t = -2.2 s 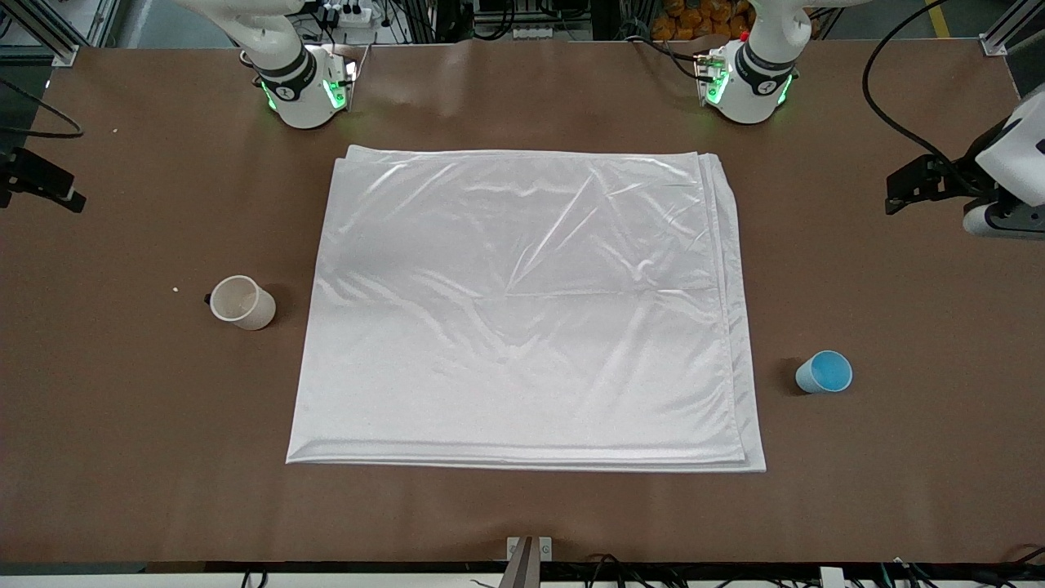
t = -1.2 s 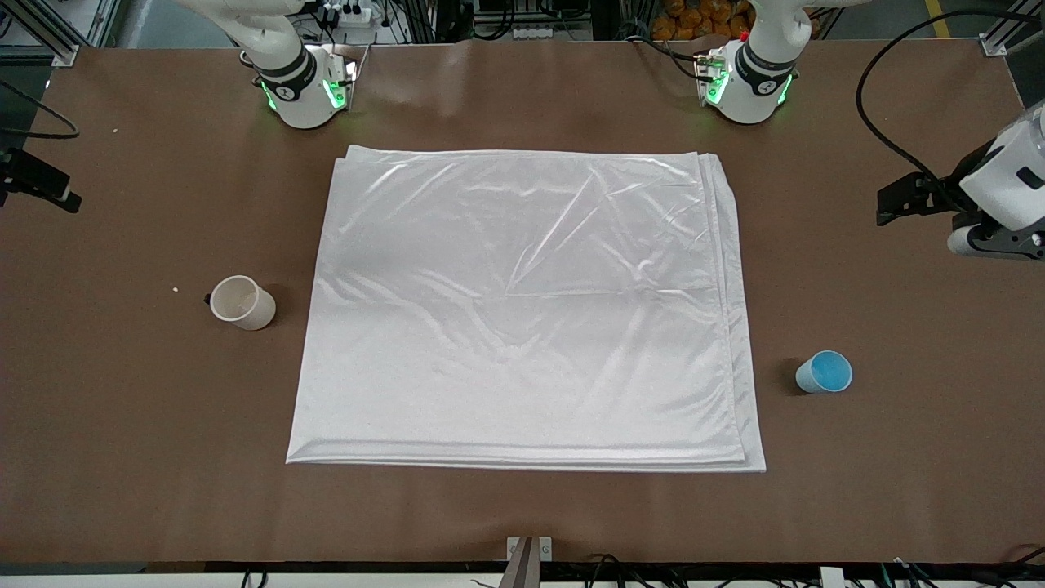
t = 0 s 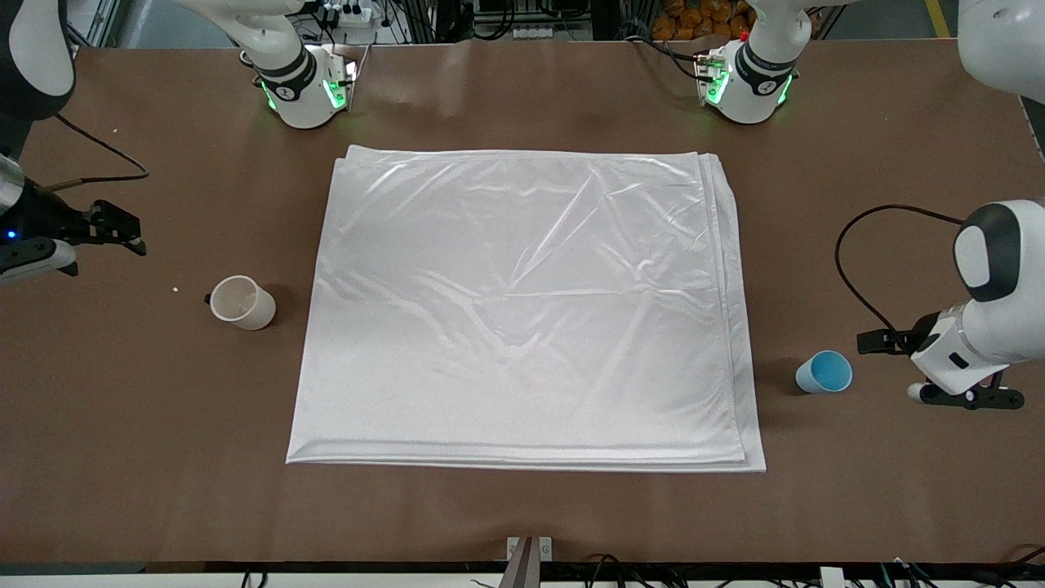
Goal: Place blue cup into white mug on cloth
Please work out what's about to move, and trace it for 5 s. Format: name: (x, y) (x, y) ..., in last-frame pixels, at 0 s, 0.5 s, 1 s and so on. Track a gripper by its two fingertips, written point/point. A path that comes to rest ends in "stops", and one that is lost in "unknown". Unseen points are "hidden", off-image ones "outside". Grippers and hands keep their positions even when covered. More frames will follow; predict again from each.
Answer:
white mug: (242, 302) (242, 302) (242, 302) (242, 302) (242, 302) (242, 302) (242, 302) (242, 302) (240, 302) (230, 305) (276, 301)
blue cup: (825, 372) (824, 372) (823, 372) (824, 373) (829, 378) (834, 383) (845, 381) (860, 372) (862, 371) (861, 366) (841, 362)
robot's left gripper: (863, 350)/(918, 353) (841, 379)/(892, 382) (835, 382)/(884, 386) (823, 380)/(869, 384) (833, 383)/(854, 384) (842, 388)/(844, 388) (862, 390)/(865, 390) (875, 379)/(878, 379) (876, 377)/(879, 377) (876, 372)/(879, 372) (856, 367)/(859, 367)
robot's right gripper: (78, 269)/(140, 251) (115, 291)/(168, 261) (138, 310)/(177, 270) (164, 320)/(188, 276) (181, 322)/(194, 280) (192, 328)/(204, 287) (199, 323)/(210, 284) (205, 318)/(214, 286) (210, 307)/(212, 299) (198, 310)/(200, 303) (188, 313)/(190, 304)

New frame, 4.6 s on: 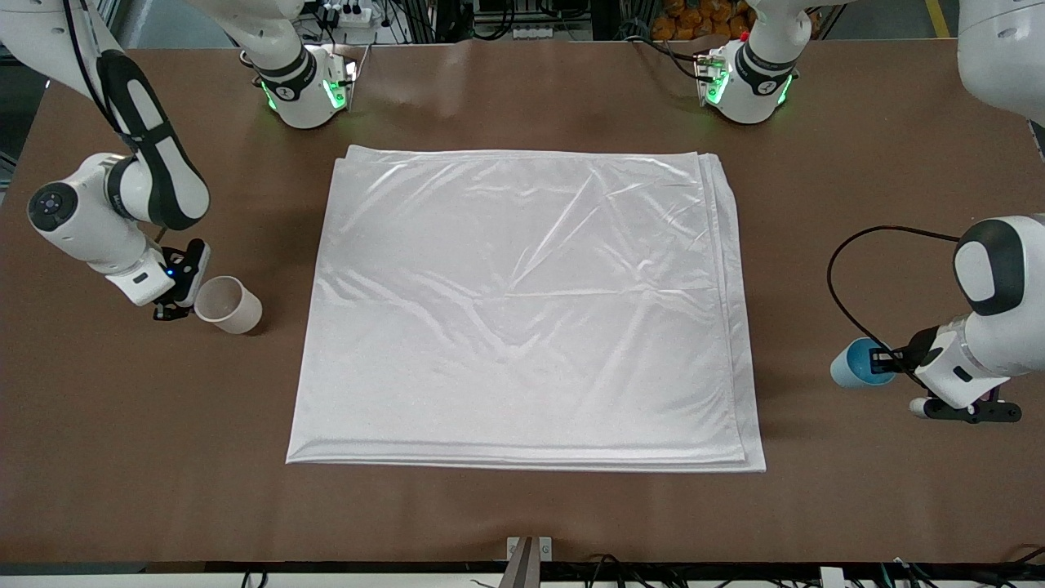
white mug: (227, 305) (288, 300) (349, 294) (409, 292) (467, 294) (493, 296) stops
blue cup: (860, 364) (836, 361) (811, 358) (784, 354) (753, 350) (708, 339) (674, 329) (651, 322) (651, 322) (642, 318) (607, 301)
robot's left gripper: (875, 369)/(878, 370) (849, 367)/(852, 367) (823, 361)/(826, 360) (795, 358)/(798, 357) (763, 352)/(766, 351) (713, 339)/(716, 339) (684, 329)/(687, 329) (664, 323)/(667, 322) (665, 323)/(667, 322) (662, 322)/(665, 322) (620, 302)/(623, 301)
robot's right gripper: (195, 310)/(198, 302) (193, 315)/(195, 307) (285, 319)/(286, 310) (385, 299)/(386, 290) (427, 305)/(427, 297) (455, 305)/(455, 297) (462, 306)/(463, 298) (463, 312)/(464, 292) (454, 319)/(459, 283) (417, 299)/(436, 261) (337, 285)/(372, 247)

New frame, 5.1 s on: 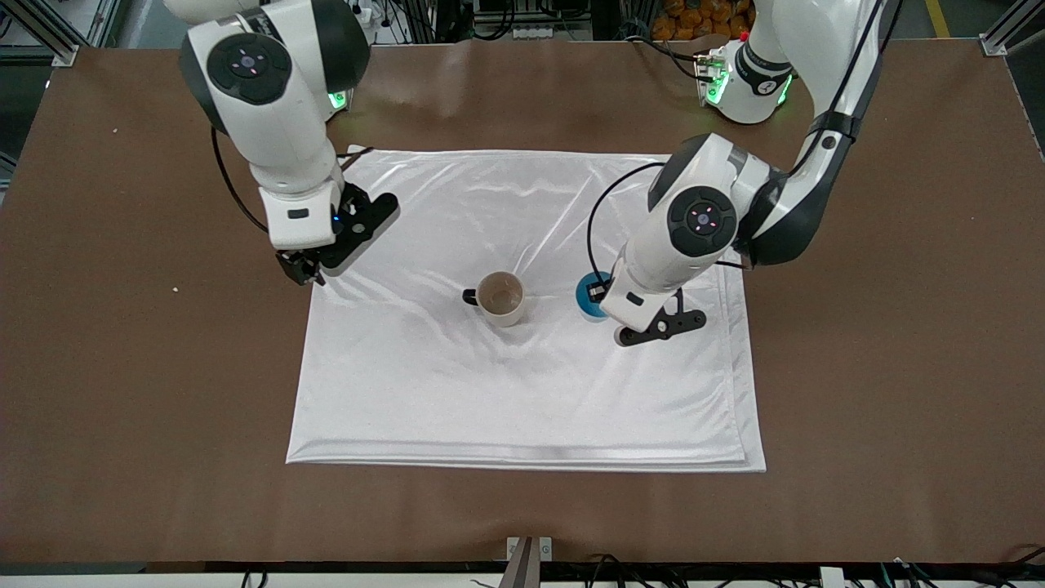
blue cup: (596, 296) (552, 281) (513, 269) (508, 280) (503, 290) stops
robot's left gripper: (612, 298)/(614, 297) (568, 285)/(571, 285) (528, 273)/(531, 273) (518, 278)/(520, 278) (516, 288)/(519, 288) (511, 293)/(528, 291) (495, 295)/(539, 289) (572, 350)/(618, 337) (683, 394)/(730, 381) (776, 388)/(827, 382) (873, 310)/(935, 307)
robot's right gripper: (319, 280)/(358, 242) (242, 252)/(299, 219) (126, 227)/(198, 203) (83, 222)/(156, 203) (66, 219)/(139, 209) (66, 204)/(137, 204) (59, 197)/(127, 201) (41, 192)/(109, 198) (50, 196)/(117, 201) (49, 203)/(115, 208) (38, 202)/(105, 208)

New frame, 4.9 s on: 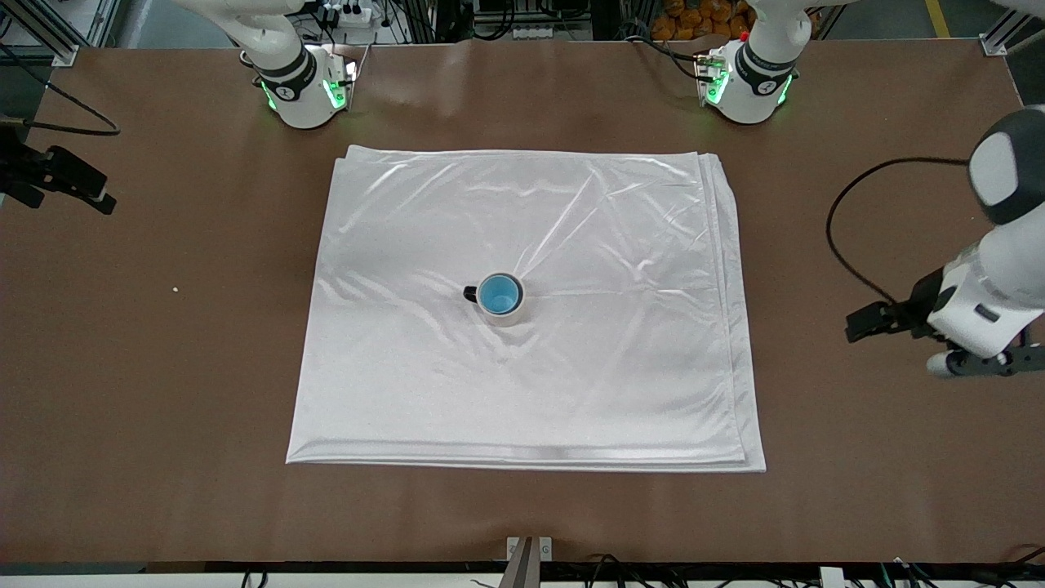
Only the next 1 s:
robot's left gripper: (851, 338)/(910, 333) (914, 249)/(984, 244) (905, 209)/(978, 206)

